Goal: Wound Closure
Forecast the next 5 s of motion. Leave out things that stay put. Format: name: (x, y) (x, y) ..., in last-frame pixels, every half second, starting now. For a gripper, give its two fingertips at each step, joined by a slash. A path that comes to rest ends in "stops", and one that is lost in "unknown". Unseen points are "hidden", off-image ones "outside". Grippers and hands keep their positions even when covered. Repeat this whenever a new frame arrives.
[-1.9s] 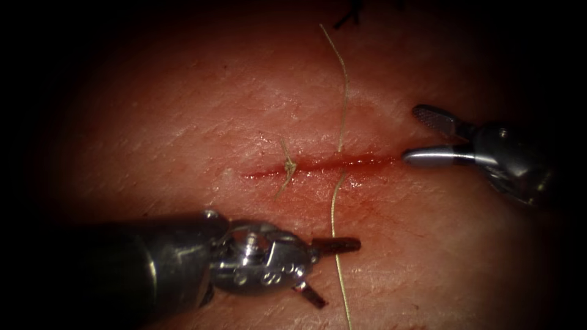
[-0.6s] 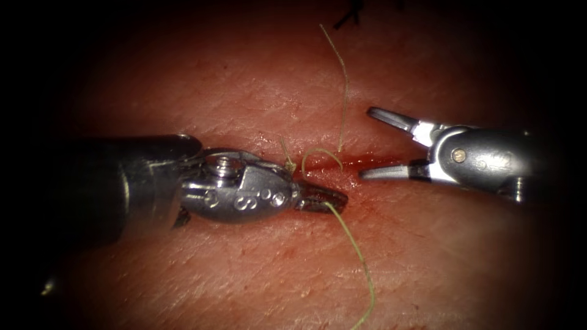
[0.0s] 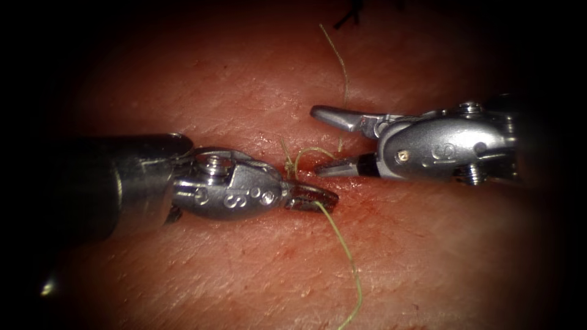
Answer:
pale green suture thread: (323, 188) (323, 188) (323, 188) (322, 188) (321, 191) (320, 195) (317, 200) (313, 208) (287, 209) (285, 209) (278, 200)
left gripper: (338, 197)/(333, 209) (338, 198)/(334, 210) (337, 202)/(332, 214) (336, 203)/(327, 221) (342, 187)/(297, 282) (366, 222)/(321, 317) (387, 246)/(357, 312) (379, 265)/(371, 287) (327, 241)/(321, 258) (313, 244)/(307, 262) (319, 216)/(313, 233)
right gripper: (312, 111)/(316, 171) (282, 131)/(294, 173) (271, 141)/(286, 174) (279, 153)/(286, 171) (288, 154)/(289, 164) (287, 151)/(287, 161) (285, 152)/(285, 162) (285, 153)/(286, 163) (301, 150)/(308, 192) (345, 160)/(346, 176) (303, 161)/(304, 172)

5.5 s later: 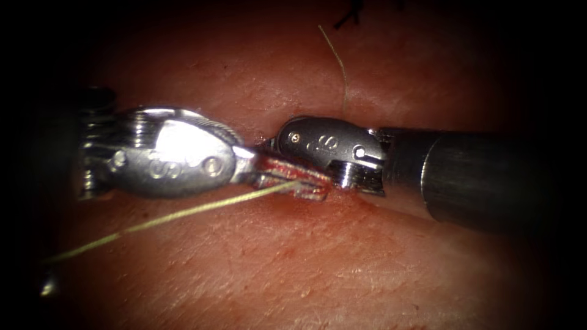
pale green suture thread: (271, 188) (263, 157) (267, 147) (271, 151) (275, 160) (277, 167) (278, 186) (282, 196) (288, 200) (282, 190) (270, 170)
left gripper: (330, 181)/(324, 196) (335, 123)/(330, 138) (325, 94)/(321, 108) (329, 100)/(327, 113) (322, 115)/(319, 126) (309, 146)/(307, 157) (311, 175)/(309, 187) (319, 191)/(317, 203) (336, 194)/(333, 208) (333, 171)/(330, 185) (332, 127)/(330, 141)
right gripper: (240, 160)/(242, 171) (240, 187)/(242, 197) (260, 203)/(263, 220) (265, 169)/(271, 229) (286, 152)/(288, 216) (318, 109)/(314, 166) (321, 117)/(310, 169) (312, 106)/(298, 155) (295, 113)/(280, 160) (288, 128)/(272, 175) (282, 148)/(269, 195)

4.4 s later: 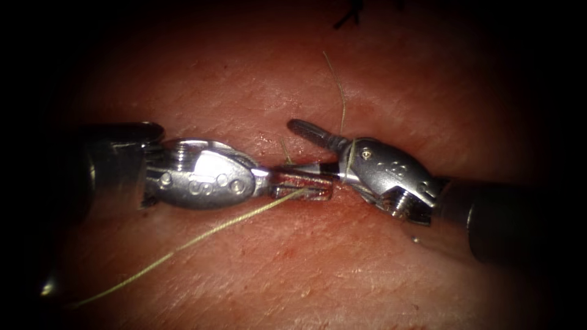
pale green suture thread: (284, 195) (271, 170) (269, 172) (267, 175) (266, 179) (266, 184) (266, 189) (266, 191) (267, 191) (268, 191) (269, 202)
left gripper: (333, 182)/(330, 196) (333, 127)/(330, 142) (330, 125)/(327, 138) (327, 122)/(324, 134) (324, 130)/(321, 142) (321, 145)/(318, 156) (318, 160)/(316, 171) (318, 167)/(316, 178) (321, 168)/(319, 179) (324, 169)/(322, 180) (331, 177)/(329, 190)
right gripper: (289, 124)/(273, 171) (283, 147)/(269, 193) (280, 153)/(270, 204) (278, 159)/(272, 214) (284, 157)/(278, 209) (296, 151)/(287, 193) (308, 144)/(296, 177) (317, 138)/(304, 169) (324, 132)/(310, 167) (332, 126)/(316, 165) (340, 122)/(316, 155)

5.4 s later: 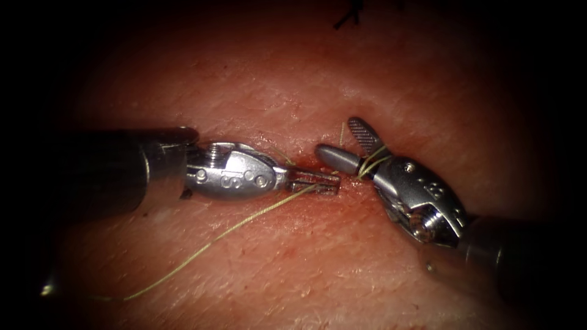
pale green suture thread: (273, 204) (273, 206) (273, 204) (257, 165) (274, 116) (290, 82) (300, 73) (303, 75) (297, 79) (283, 82) (275, 90)
left gripper: (339, 180)/(338, 192) (344, 180)/(341, 192) (338, 180)/(336, 192) (316, 117)/(314, 130) outside outside outside outside outside outside (334, 13)/(330, 24)
right gripper: (351, 120)/(316, 149) (342, 123)/(309, 147) (323, 130)/(317, 137) (342, 169)/(336, 175) (344, 185)/(337, 192) (345, 198)/(337, 206) (342, 209)/(334, 218) (338, 220)/(329, 229) (337, 222)/(321, 244) (344, 207)/(319, 261) (325, 152)/(319, 200)

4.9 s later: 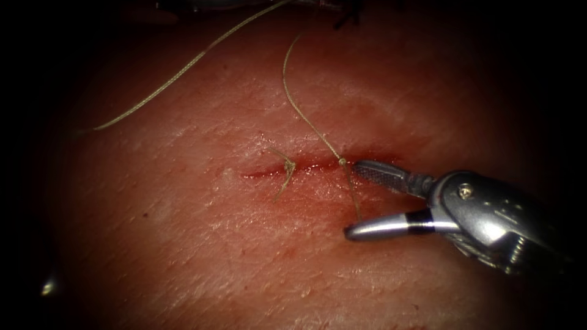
pale green suture thread: (280, 82) (264, 124) (265, 156) (271, 162) (276, 157) (280, 158) (280, 164) (280, 168) (280, 170) (277, 182) (272, 203)
left gripper: (343, 0)/(339, 8) (315, 74)/(311, 89) (314, 136)/(310, 150) (321, 145)/(318, 158) (332, 136)/(329, 148) (333, 137)/(331, 149) (334, 143)/(332, 156) (337, 149)/(334, 161) (335, 149)/(332, 162) (324, 165)/(321, 178) (309, 193)/(307, 206)
right gripper: (354, 166)/(346, 233) (248, 109)/(248, 118) (224, 69)/(224, 92) (258, 56)/(265, 103) (312, 95)/(342, 146) (336, 137)/(378, 181) (335, 173)/(380, 204) (333, 190)/(381, 213) (338, 208)/(387, 223) (342, 201)/(380, 211) (347, 175)/(364, 182)

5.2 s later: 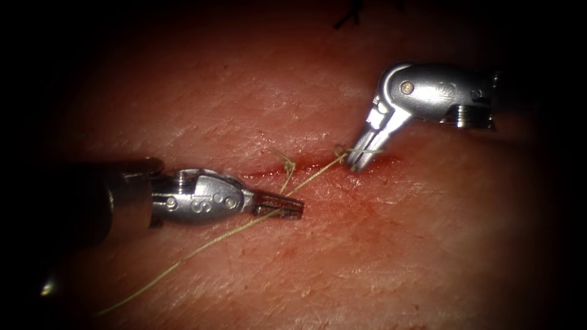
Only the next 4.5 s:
pale green suture thread: (271, 211) (292, 252) (312, 249) (321, 247) (326, 241) (327, 234) (347, 234) (326, 249) (299, 217) (282, 175)
left gripper: (304, 204)/(301, 217) (312, 261)/(308, 275) outside outside outside outside (317, 326)/(313, 329) (308, 271)/(305, 291) (341, 203)/(337, 221) (360, 123)/(357, 138)
right gripper: (349, 164)/(358, 170) (336, 149)/(345, 155) (336, 121)/(344, 127) (336, 109)/(344, 114) (333, 110)/(345, 122) (327, 90)/(361, 128) (404, 40)/(423, 92) (374, 81)/(376, 134) (302, 147)/(300, 187) (277, 187)/(277, 226)

